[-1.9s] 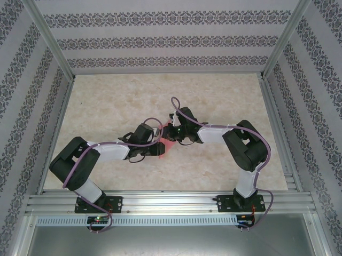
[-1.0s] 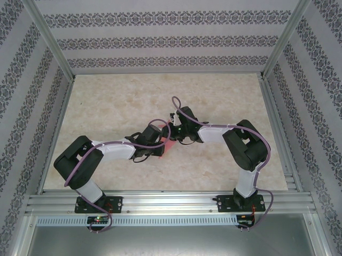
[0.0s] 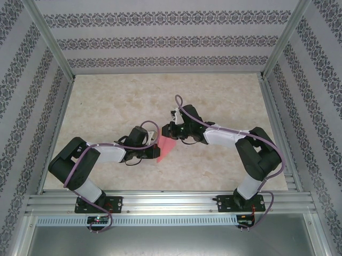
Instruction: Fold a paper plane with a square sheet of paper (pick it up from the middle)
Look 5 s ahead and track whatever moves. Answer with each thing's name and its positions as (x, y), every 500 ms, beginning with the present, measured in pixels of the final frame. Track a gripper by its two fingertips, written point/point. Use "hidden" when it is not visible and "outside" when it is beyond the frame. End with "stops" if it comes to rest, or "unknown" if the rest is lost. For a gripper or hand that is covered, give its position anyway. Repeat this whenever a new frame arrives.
robot's right gripper: (160, 134)/(161, 134) (158, 139)/(159, 140) (156, 139)/(157, 140) (157, 139)/(158, 139) (158, 140)/(159, 140) stops

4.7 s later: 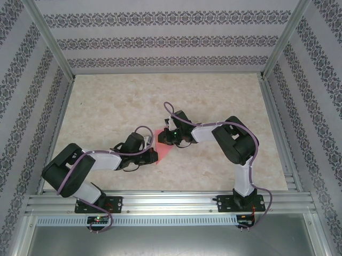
robot's left gripper: (158, 158)/(158, 158) (156, 159)/(157, 158) (153, 159)/(154, 159) (151, 161)/(153, 161) (151, 161)/(151, 161) (150, 155)/(152, 155) (157, 154)/(159, 153) (155, 157)/(156, 156) (153, 156)/(155, 156) (155, 159)/(157, 158) (153, 160)/(155, 159)

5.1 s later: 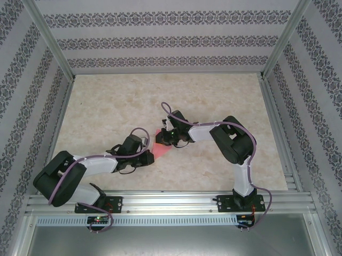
robot's left gripper: (153, 160)/(154, 160) (155, 152)/(156, 151) (156, 154)/(156, 153) (150, 154)/(151, 154) (152, 153)/(152, 153) (152, 152)/(152, 152) (152, 152)/(153, 152) (153, 151)/(153, 151) (153, 151)/(153, 151) (153, 151)/(153, 151) (156, 144)/(157, 144)
robot's right gripper: (156, 143)/(157, 143) (156, 143)/(157, 143) (156, 142)/(157, 142) (158, 138)/(160, 138) (153, 143)/(153, 144) (155, 143)/(156, 143) (163, 133)/(164, 134) (169, 127)/(170, 128) (175, 116)/(176, 117) (162, 136)/(163, 136) (163, 136)/(163, 136)

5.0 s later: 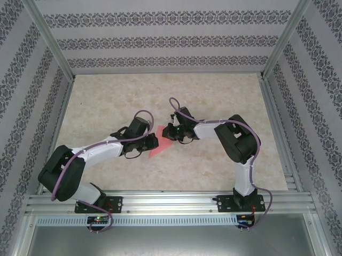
robot's left gripper: (156, 145)/(157, 144) (160, 146)/(161, 146) (157, 150)/(158, 150) (153, 153)/(154, 152) (149, 155)/(150, 155) (149, 156)/(149, 156) (146, 160)/(146, 160) (139, 158)/(141, 157) (146, 146)/(152, 145) (152, 145)/(159, 145) (153, 150)/(160, 150)
robot's right gripper: (163, 136)/(163, 136) (162, 136)/(163, 136) (162, 136)/(163, 137) (162, 136)/(163, 137) (162, 136)/(163, 137) (162, 136)/(162, 137) (161, 136)/(162, 137) (161, 137)/(162, 137) (166, 139)/(169, 139) (181, 139)/(186, 141) (182, 141)/(187, 143)

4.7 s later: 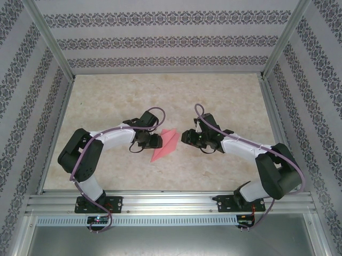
robot's left gripper: (152, 146)/(159, 146) (153, 151)/(159, 150) (159, 156)/(165, 156) (155, 152)/(161, 151) (162, 149)/(163, 149) (160, 151)/(161, 151) stops
robot's right gripper: (182, 139)/(187, 141) (181, 142)/(186, 144) (176, 147)/(181, 149) (175, 144)/(180, 147) (176, 144)/(181, 147) (176, 144)/(180, 147) (176, 144)/(180, 147) (174, 144)/(179, 146) (174, 144)/(178, 146) (174, 144)/(178, 146) (171, 143)/(175, 145)

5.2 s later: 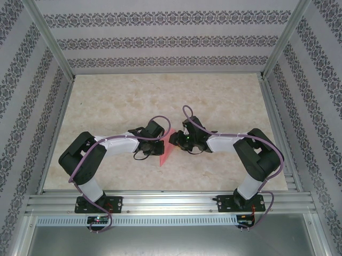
pink folded paper: (168, 145) (168, 145) (168, 143) (169, 139) (171, 137) (176, 143) (175, 146) (169, 147) (166, 147) stops
robot's left gripper: (160, 152)/(161, 152) (160, 152)/(161, 152) (160, 152)/(162, 152) (161, 152)/(163, 152) (148, 141)/(154, 139) (123, 144)/(131, 141) (118, 145)/(126, 141) (126, 147)/(135, 144) (145, 151)/(153, 148) (148, 150)/(156, 148) (148, 150)/(156, 148)
robot's right gripper: (169, 142)/(174, 145) (166, 141)/(171, 143) (164, 142)/(167, 143) (164, 142)/(165, 143) (173, 130)/(173, 130) (187, 133)/(188, 132) (160, 149)/(168, 145) (169, 133)/(175, 133) (174, 146)/(176, 147) (169, 144)/(176, 145) (173, 143)/(175, 144)

